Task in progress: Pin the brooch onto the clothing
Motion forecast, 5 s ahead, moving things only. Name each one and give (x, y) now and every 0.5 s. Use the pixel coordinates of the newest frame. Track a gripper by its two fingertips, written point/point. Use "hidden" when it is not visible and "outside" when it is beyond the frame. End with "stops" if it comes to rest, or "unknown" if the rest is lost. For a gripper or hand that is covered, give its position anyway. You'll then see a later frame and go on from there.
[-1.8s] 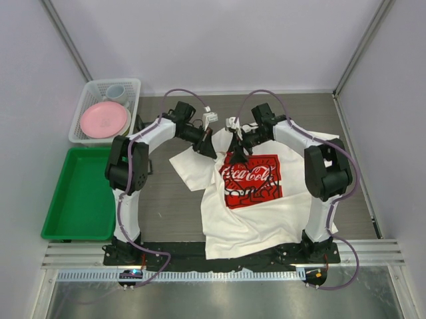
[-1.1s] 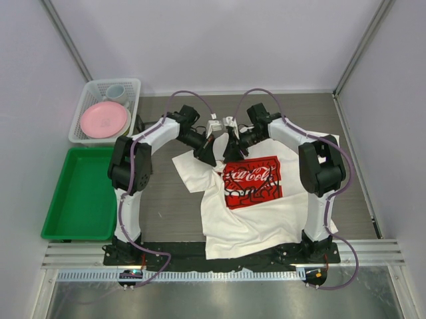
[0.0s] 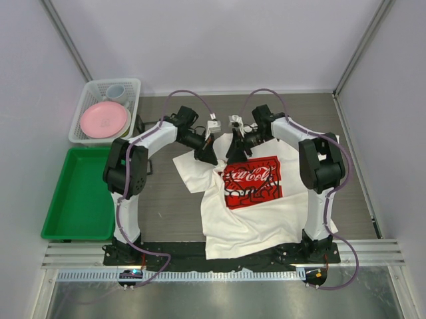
small round brooch: (220, 164) (220, 164) (220, 163) (219, 160) (216, 158) (216, 155) (216, 154) (216, 153) (217, 151) stops
robot's left gripper: (218, 164)/(218, 164) (219, 164)/(219, 165) (219, 162)/(219, 163) (195, 135)/(204, 141) (196, 141)/(208, 150) (210, 157)/(218, 163) (211, 155)/(217, 159) (213, 157)/(218, 160) (215, 155)/(219, 157) stops
robot's right gripper: (227, 164)/(226, 157) (223, 162)/(222, 159) (221, 161)/(221, 161) (221, 157)/(221, 157) (220, 157)/(220, 157) (219, 155)/(219, 155) (220, 153)/(220, 153) (220, 152)/(220, 152) stops

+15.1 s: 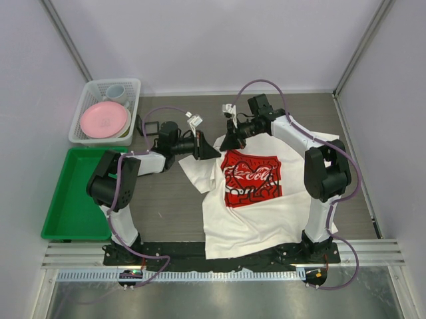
robot's left gripper: (219, 153)/(220, 154) (219, 153)/(220, 153) (217, 149)/(219, 150) (216, 148)/(219, 148) (216, 147)/(219, 148) (214, 142)/(218, 144) (207, 150)/(212, 151) (210, 152)/(214, 153) (214, 149)/(217, 150) stops

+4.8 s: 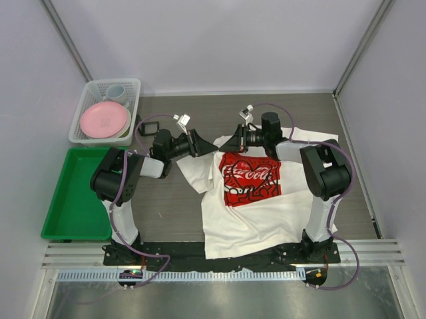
robot's right gripper: (220, 150)/(220, 150) (220, 149)/(220, 149) (219, 148)/(219, 148) (219, 149)/(219, 149) (218, 149)/(218, 149) (220, 153)/(221, 152) (221, 153)/(221, 151) (221, 151)/(222, 148) (223, 145)/(224, 140) (226, 158)/(225, 154) (226, 153)/(226, 149)

